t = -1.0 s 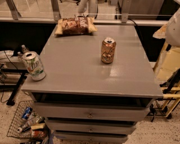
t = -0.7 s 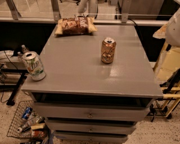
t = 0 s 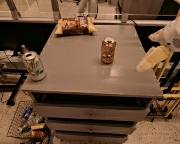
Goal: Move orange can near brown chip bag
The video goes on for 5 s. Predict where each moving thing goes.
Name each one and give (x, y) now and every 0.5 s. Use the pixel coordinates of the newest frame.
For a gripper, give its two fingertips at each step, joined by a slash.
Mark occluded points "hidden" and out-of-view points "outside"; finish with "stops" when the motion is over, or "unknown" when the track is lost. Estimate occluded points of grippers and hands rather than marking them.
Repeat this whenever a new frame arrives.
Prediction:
orange can: (108, 51) (108, 51) (108, 51) (108, 51) (107, 50) (108, 47) (107, 43) (101, 39) (92, 30) (84, 26) (79, 26)
robot gripper: (138, 69)/(149, 37) (123, 56)/(138, 36) (111, 54)/(127, 34) (103, 54)/(115, 35) (100, 52)/(109, 39) (101, 46)/(108, 38) (101, 42)/(108, 34) (95, 38)/(102, 30) (85, 28)/(93, 21) (75, 24)/(84, 18) (71, 23)/(80, 17)

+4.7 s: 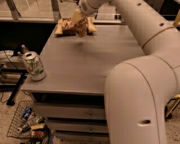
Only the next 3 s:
orange can: (81, 25) (79, 26) (77, 27) (76, 28) (75, 29) (75, 30) (75, 30)
robot gripper: (72, 22)/(82, 17) (71, 23)/(80, 18) (69, 25)/(78, 19) (68, 26)/(78, 20) (67, 27)/(77, 21) (64, 28)/(80, 20) (60, 29)/(83, 19)

